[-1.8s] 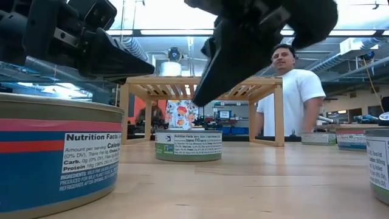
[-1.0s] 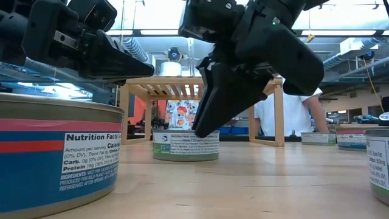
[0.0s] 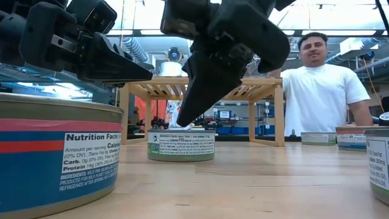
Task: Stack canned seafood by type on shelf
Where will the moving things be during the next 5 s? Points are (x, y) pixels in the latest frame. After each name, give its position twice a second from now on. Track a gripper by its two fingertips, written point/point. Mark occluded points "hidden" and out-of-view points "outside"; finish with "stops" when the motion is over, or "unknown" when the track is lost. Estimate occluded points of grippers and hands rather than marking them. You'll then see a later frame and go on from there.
robot's left gripper: (150, 76)/(149, 75) (149, 79)/(148, 78) (149, 79)/(147, 79) (149, 79)/(147, 79) (149, 79)/(147, 79) (149, 79)/(147, 79) (149, 79)/(147, 79) (149, 79)/(147, 79) (153, 78)/(152, 78) (155, 83)/(151, 82) (161, 110)/(161, 110)
robot's right gripper: (184, 124)/(183, 124) (206, 132)/(199, 128) (214, 122)/(205, 119) (224, 135)/(218, 132) (223, 140)/(212, 133) (213, 136)/(203, 130) (213, 140)/(206, 136) (205, 136)/(205, 135) (191, 119)/(191, 119) (196, 112)/(196, 112) (212, 129)/(212, 129)

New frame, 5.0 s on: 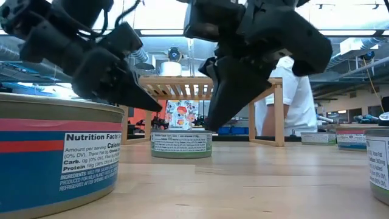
green-labeled tuna can: (181, 144) (181, 144) (181, 144) (178, 128) (174, 125) (173, 125) (173, 125) (172, 125) (172, 125) (164, 125) (154, 124)
robot's left gripper: (161, 110)/(161, 110) (169, 129)/(169, 129) (169, 133)/(169, 133) (167, 137)/(166, 137) (166, 136)/(166, 136) (161, 142)/(161, 142) (149, 113)/(149, 113) (149, 91)/(148, 85) (157, 99)/(163, 93) stops
robot's right gripper: (212, 129)/(212, 129) (202, 143)/(202, 142) (194, 140)/(194, 140) (185, 100)/(185, 100) (181, 99)/(181, 99) (179, 99)/(179, 99) (179, 99)/(179, 99) (178, 99)/(178, 99) (180, 102)/(180, 102) (185, 108)/(186, 108) (187, 107)/(187, 107)

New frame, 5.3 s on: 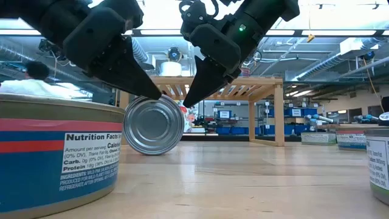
green-labeled tuna can: (154, 124) (156, 124) (162, 124) stops
robot's left gripper: (155, 98)/(159, 97) (149, 99)/(148, 99) (147, 105)/(145, 105) (145, 108)/(144, 107) (134, 110)/(133, 109) (135, 101)/(136, 99) (146, 90)/(149, 86) (151, 79)/(155, 75) (152, 79)/(156, 74) (149, 86)/(151, 80) (148, 87)/(151, 82)
robot's right gripper: (187, 106)/(187, 106) (191, 109)/(191, 109) (197, 112)/(197, 112) (197, 112)/(198, 112) (186, 117)/(186, 117) (191, 110)/(191, 110) (202, 112)/(202, 112) (211, 121)/(211, 121) (198, 113)/(198, 113) (195, 115)/(195, 115) (178, 140)/(179, 140)

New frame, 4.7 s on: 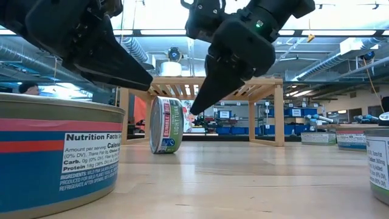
green-labeled tuna can: (167, 125) (162, 125) (164, 125) (166, 125) (168, 125) (174, 126) (178, 126) (177, 126) (177, 126) (174, 105) (165, 52)
robot's left gripper: (148, 88)/(150, 82) (149, 88)/(151, 82) (144, 93)/(147, 89) (139, 97)/(145, 95) (139, 106)/(153, 102) (148, 111)/(165, 109) (158, 109)/(175, 104) (164, 114)/(181, 110) (172, 111)/(179, 109) (174, 94)/(180, 91) (162, 37)/(165, 35)
robot's right gripper: (194, 115)/(194, 115) (165, 138)/(165, 138) (178, 126)/(178, 126) (154, 118)/(154, 118) (167, 125)/(167, 125) (170, 128)/(170, 127) (171, 128)/(171, 128) (184, 116)/(184, 116) (196, 112)/(196, 111) (201, 115)/(201, 115) (212, 116)/(212, 116)

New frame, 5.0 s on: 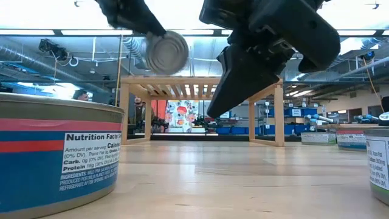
green-labeled tuna can: (165, 52) (157, 32) (153, 54) (153, 63) (155, 69) (155, 72) (157, 72) (156, 74) stops
robot's left gripper: (162, 37)/(165, 35) (158, 19)/(161, 22) (156, 45)/(157, 50) (159, 64)/(159, 69) (158, 67)/(158, 72) (158, 66)/(158, 71) (160, 66)/(160, 71) (161, 69)/(160, 76) (160, 66)/(159, 77) (162, 65)/(161, 76) (162, 64)/(162, 74)

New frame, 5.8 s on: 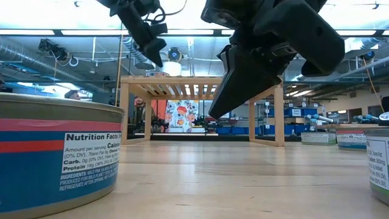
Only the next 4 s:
robot's left gripper: (162, 66)/(162, 67) (160, 74)/(160, 74) (163, 75)/(163, 75) (164, 75)/(164, 75) (167, 74)/(167, 74) (169, 73)/(169, 73) (166, 74)/(166, 74) (165, 74)/(165, 74) (170, 75)/(170, 75)

